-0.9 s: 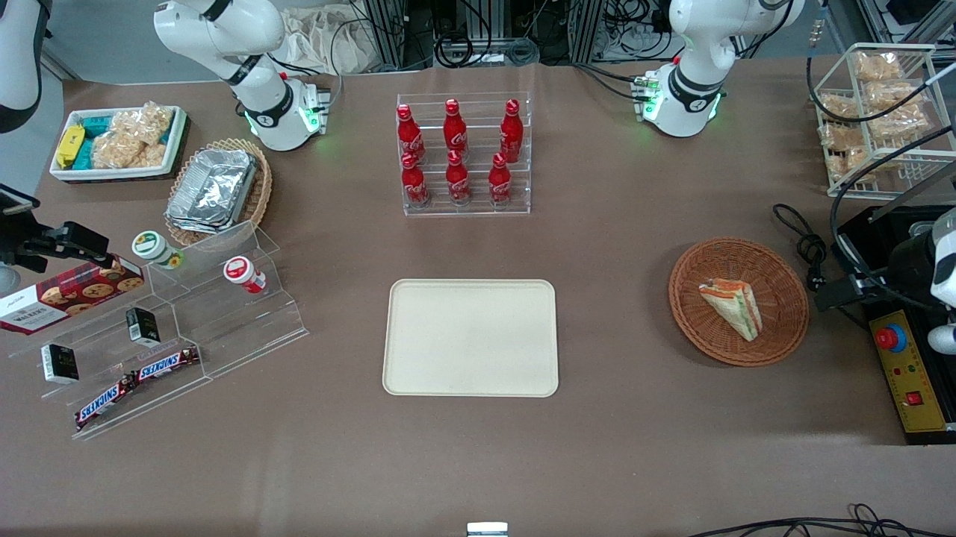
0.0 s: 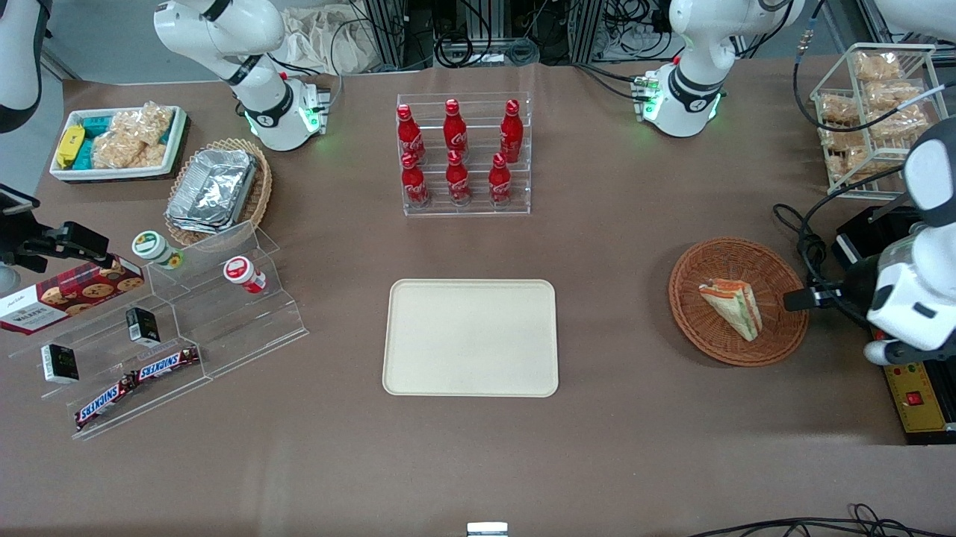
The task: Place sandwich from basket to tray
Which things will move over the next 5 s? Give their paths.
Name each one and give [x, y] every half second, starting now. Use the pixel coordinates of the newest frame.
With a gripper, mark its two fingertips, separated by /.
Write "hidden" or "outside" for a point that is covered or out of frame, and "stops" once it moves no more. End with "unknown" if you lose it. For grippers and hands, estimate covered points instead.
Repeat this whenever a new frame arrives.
wrapped triangular sandwich: [733, 306] [733, 306] [733, 306] [733, 306] [733, 306] [762, 284] [802, 262] [760, 284] [624, 325] [565, 339] [551, 340]
right gripper: [786, 306]/[787, 295] [756, 319]/[759, 309] [745, 318]/[751, 305] [733, 317]/[743, 301] [726, 315]/[737, 300] [758, 292]/[766, 277] [800, 266]/[806, 252] [752, 278]/[755, 264] [611, 326]/[618, 310] [553, 346]/[559, 324] [543, 349]/[544, 321]

